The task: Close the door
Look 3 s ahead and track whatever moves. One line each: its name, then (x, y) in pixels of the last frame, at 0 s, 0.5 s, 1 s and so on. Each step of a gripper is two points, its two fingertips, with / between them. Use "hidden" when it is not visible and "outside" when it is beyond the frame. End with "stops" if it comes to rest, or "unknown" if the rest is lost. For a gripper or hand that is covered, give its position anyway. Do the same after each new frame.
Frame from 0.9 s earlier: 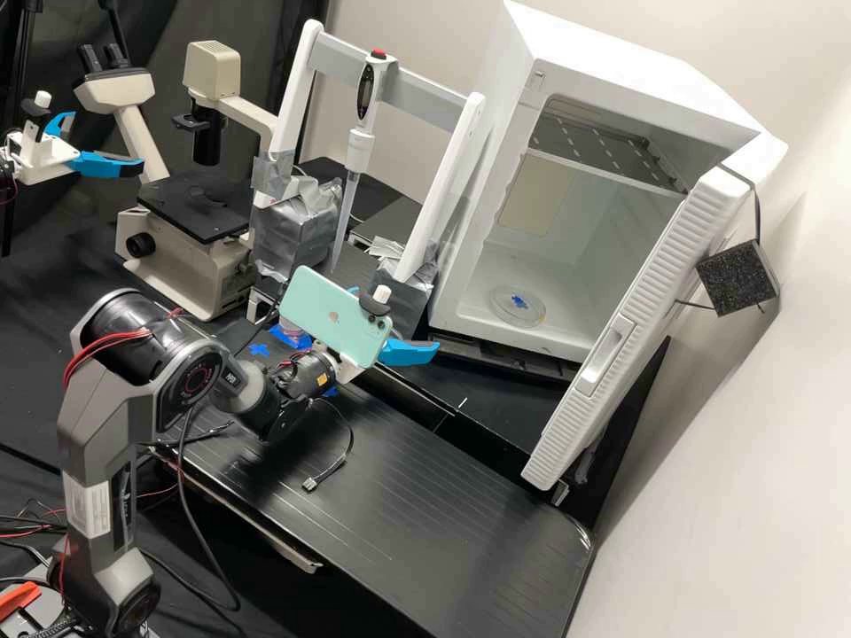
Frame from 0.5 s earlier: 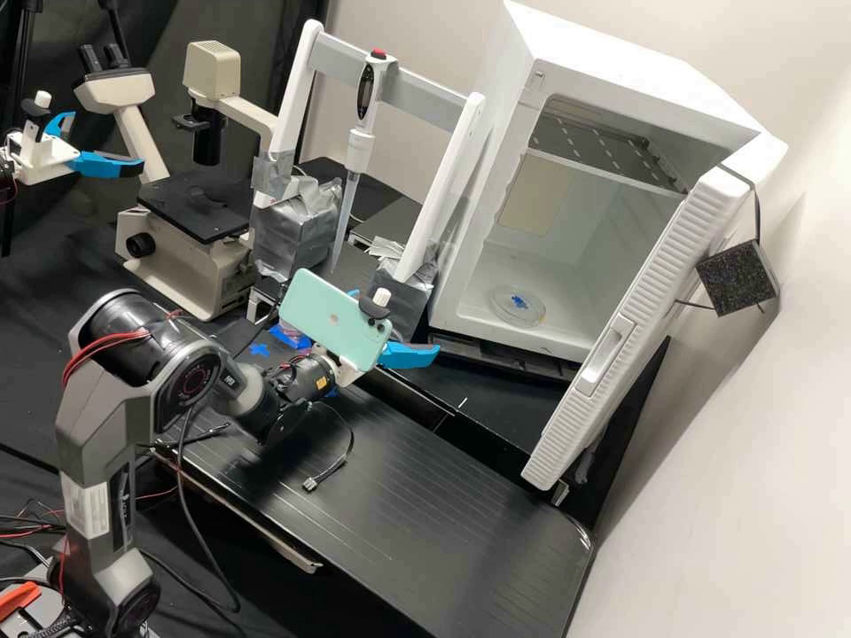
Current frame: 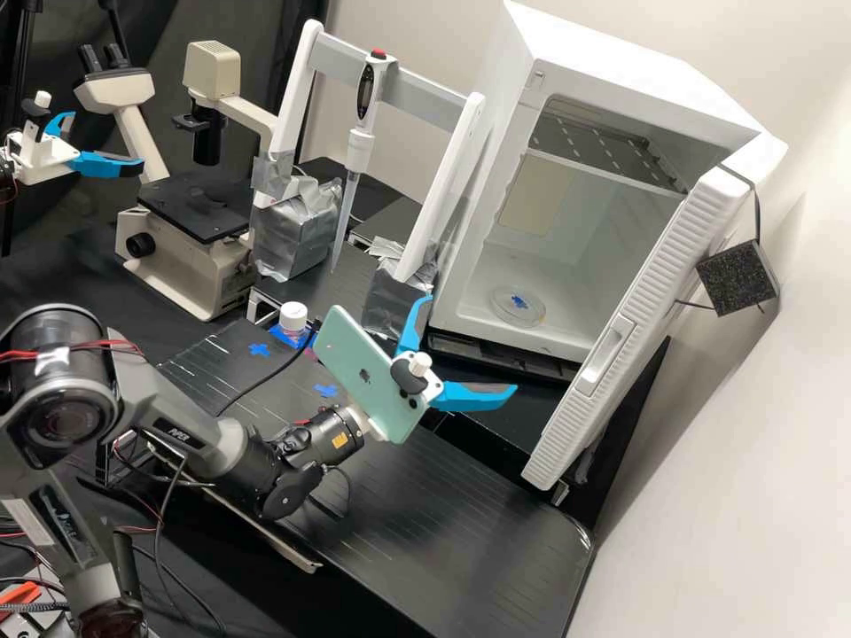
white incubator door: (658, 307) (658, 307) (658, 307) (658, 307) (642, 294) (610, 260) (594, 237)
robot's right gripper: (509, 393)/(413, 293) (568, 458)/(481, 329) (598, 464)/(510, 343) (602, 435)/(513, 322) (568, 396)/(471, 290) (511, 323)/(401, 239) (474, 268)/(352, 203)

